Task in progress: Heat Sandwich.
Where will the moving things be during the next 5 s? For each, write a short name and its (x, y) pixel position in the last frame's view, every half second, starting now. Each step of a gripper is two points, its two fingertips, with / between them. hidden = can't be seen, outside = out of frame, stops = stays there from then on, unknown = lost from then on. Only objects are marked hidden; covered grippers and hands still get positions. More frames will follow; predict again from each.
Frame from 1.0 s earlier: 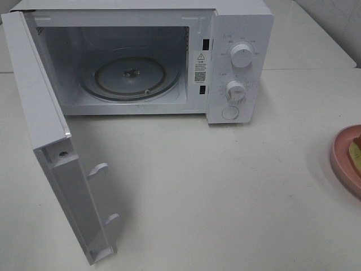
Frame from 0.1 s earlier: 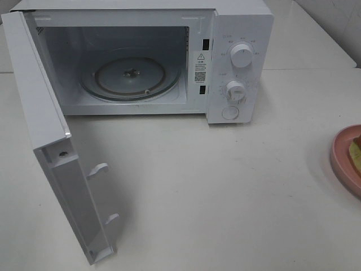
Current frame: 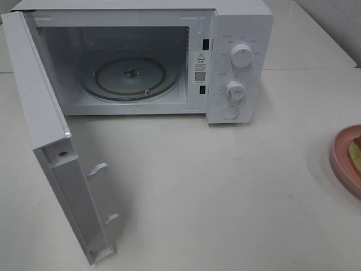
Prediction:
white microwave door: (52, 130) (52, 130) (52, 130) (52, 130) (52, 130) (52, 130) (52, 130) (61, 123) (106, 92) (117, 78) (118, 74)
black robot gripper: outside outside outside outside outside outside outside (39, 136)/(30, 103) (96, 126)/(89, 93) (155, 109)/(142, 80) (194, 95)/(178, 69)

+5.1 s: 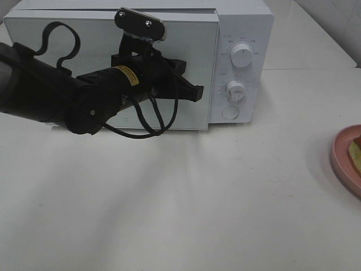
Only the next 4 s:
black robot gripper: (201, 93)/(184, 67) (216, 91)/(200, 65) (219, 93)/(203, 67) (218, 100)/(202, 73) (178, 132)/(169, 103) (127, 170)/(128, 140) outside outside outside

